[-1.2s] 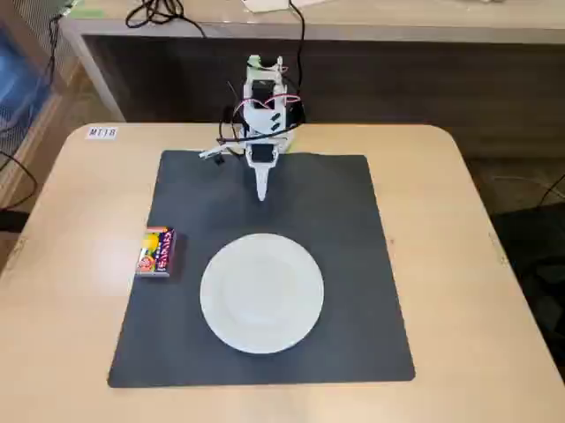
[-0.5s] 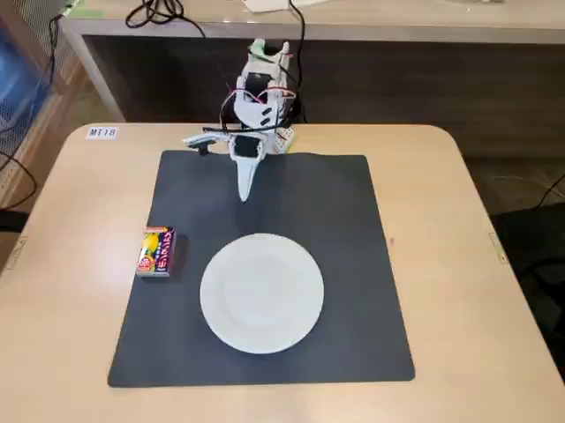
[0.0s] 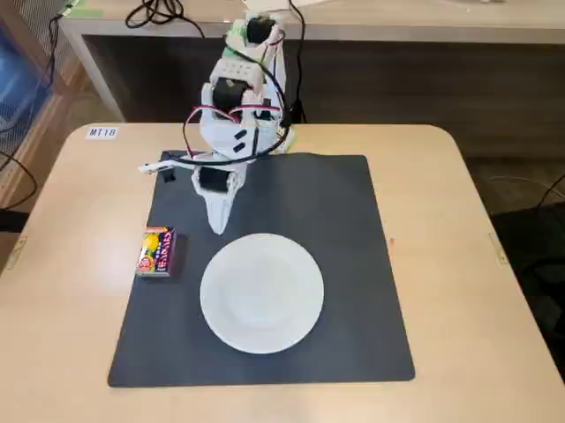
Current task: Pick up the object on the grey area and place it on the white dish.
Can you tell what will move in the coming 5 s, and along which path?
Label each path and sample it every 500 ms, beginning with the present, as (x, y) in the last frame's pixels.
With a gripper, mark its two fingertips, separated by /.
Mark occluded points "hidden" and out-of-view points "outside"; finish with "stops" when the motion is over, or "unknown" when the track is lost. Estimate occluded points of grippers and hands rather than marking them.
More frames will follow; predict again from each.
white robot gripper: (219, 234)/(220, 229) (185, 254)/(186, 249) (169, 252)/(176, 253) (160, 246)/(166, 241) (140, 240)/(170, 245) (138, 239)/(177, 246) (138, 240)/(180, 246) (139, 241)/(180, 246) stops

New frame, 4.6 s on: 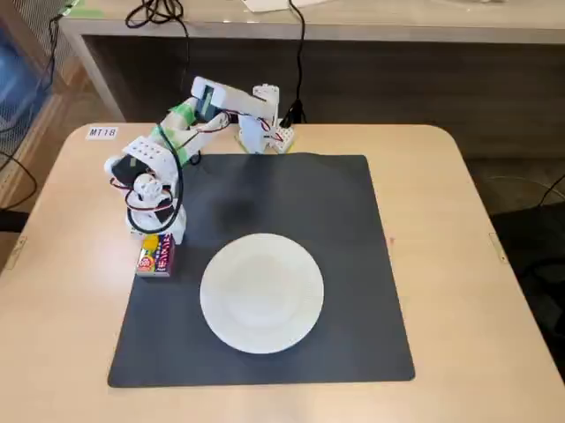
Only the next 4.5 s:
colorful candy box: (156, 252) (156, 251) (163, 253) (196, 265) (229, 278) (254, 289) (262, 293) stops
white robot gripper: (140, 241)/(178, 245) (143, 243)/(175, 246) (151, 248)/(179, 248) (185, 265)/(208, 256) (218, 283)/(237, 265) (254, 306)/(260, 276) (280, 284)/(279, 265) outside outside (260, 196)/(260, 193)

